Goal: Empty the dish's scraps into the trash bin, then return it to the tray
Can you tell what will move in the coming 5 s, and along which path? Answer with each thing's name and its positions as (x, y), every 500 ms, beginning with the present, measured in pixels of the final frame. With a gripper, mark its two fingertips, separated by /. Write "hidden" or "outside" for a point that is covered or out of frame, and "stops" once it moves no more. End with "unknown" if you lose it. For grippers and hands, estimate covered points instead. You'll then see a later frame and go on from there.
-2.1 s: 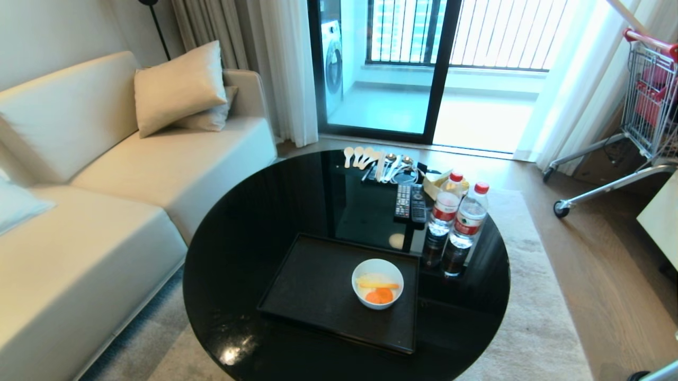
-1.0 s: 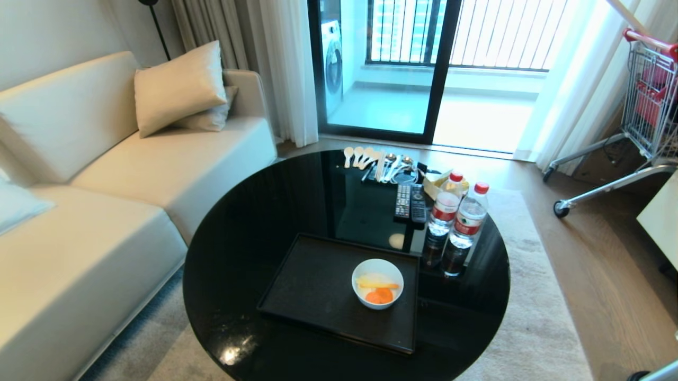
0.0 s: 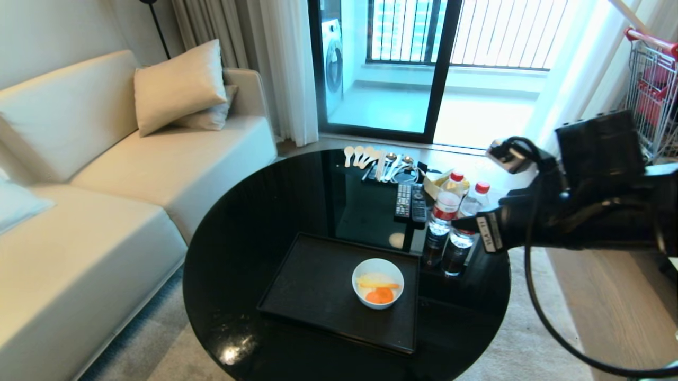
robot's right gripper: (453, 223)/(453, 222) (407, 253)/(407, 253) (392, 274)/(409, 276) (380, 268)/(414, 271) (377, 269)/(415, 271) (378, 275)/(418, 276) (377, 272)/(417, 274) (383, 271)/(423, 274) (390, 274)/(416, 275) (399, 276)/(401, 276) (397, 276)/(399, 276)

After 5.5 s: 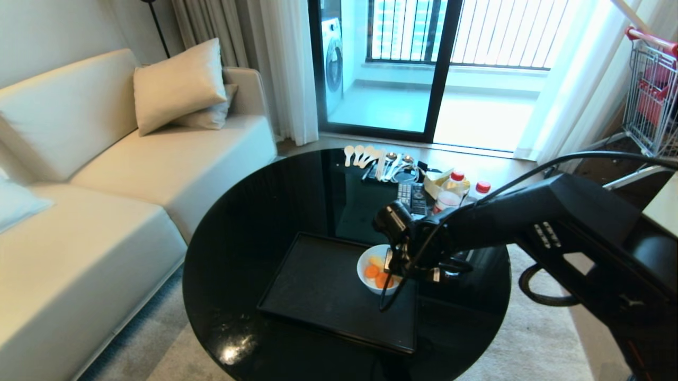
pale blue bowl with food scraps: (382, 270) (413, 253) (496, 261) (566, 330) (585, 352) (583, 352) (581, 353) (581, 354) (583, 354) stops
robot's right gripper: (406, 271)/(408, 271) (440, 256)/(441, 256) (526, 273)/(528, 274) (610, 353)/(612, 355) (624, 380)/(626, 380) (621, 375)/(623, 376) (614, 371)/(616, 372) (614, 372)/(616, 373) (613, 373)/(616, 374) (616, 374)/(619, 374) (622, 370)/(625, 371)

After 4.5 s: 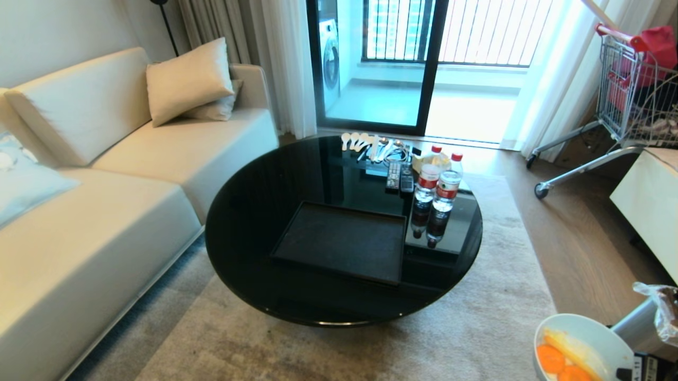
pale blue bowl with food scraps: (585, 355) (588, 353) (592, 352) (595, 352) (598, 357) (604, 363) stops
robot's right gripper: (617, 373)/(619, 374) (623, 370)/(625, 371) (624, 369)/(626, 370) (626, 369)/(629, 371) (630, 376)/(633, 377) outside stops

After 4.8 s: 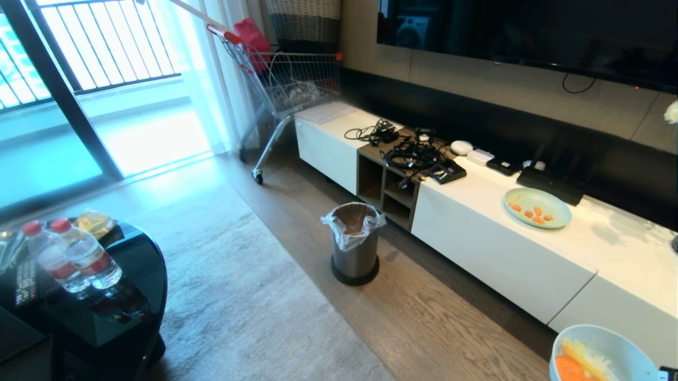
pale blue bowl with food scraps: (604, 367) (604, 367) (603, 369) (602, 369) (603, 368) (602, 368) (602, 367) (602, 367) (593, 357) (573, 334) (557, 319)
robot's right gripper: outside outside outside outside outside outside outside outside (627, 374)/(629, 375) (598, 337)/(601, 337) (583, 323)/(585, 324)

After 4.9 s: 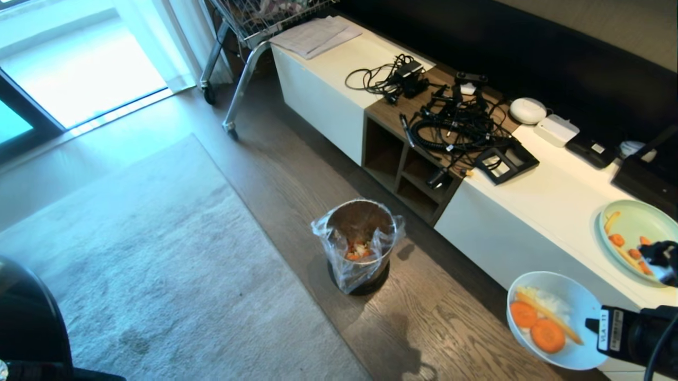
pale blue bowl with food scraps: (559, 321) (551, 314) (533, 290) (511, 258) (489, 226) (457, 198) (421, 171) (393, 149) (385, 147) (378, 148) (374, 150)
robot's right gripper: (585, 323)/(587, 324) (576, 317)/(578, 317) (570, 305)/(572, 306) (564, 291)/(566, 291) (526, 245)/(528, 245) (472, 173)/(474, 174) (440, 151)/(442, 151) (414, 142)/(416, 141) (407, 136)/(408, 135) (396, 130)/(397, 130) (388, 136)/(389, 134)

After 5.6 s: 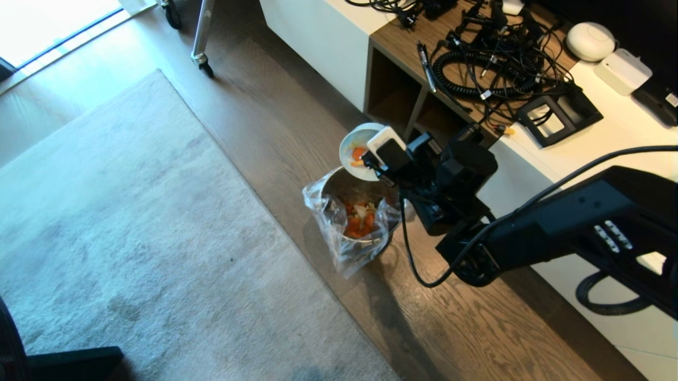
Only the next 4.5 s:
pale blue bowl with food scraps: (369, 152) (366, 149) (363, 150) (362, 156) (361, 160) (359, 162) (356, 155) (356, 145) (358, 134) (356, 121)
robot's right gripper: (388, 133)/(390, 132) (384, 128)/(385, 127) (383, 130)/(384, 129) (380, 131)/(381, 129) (382, 141)/(383, 140) (370, 142)/(371, 140) (366, 140)/(367, 138) (371, 120)/(372, 118) (370, 111)/(371, 109) (368, 93)/(369, 91)

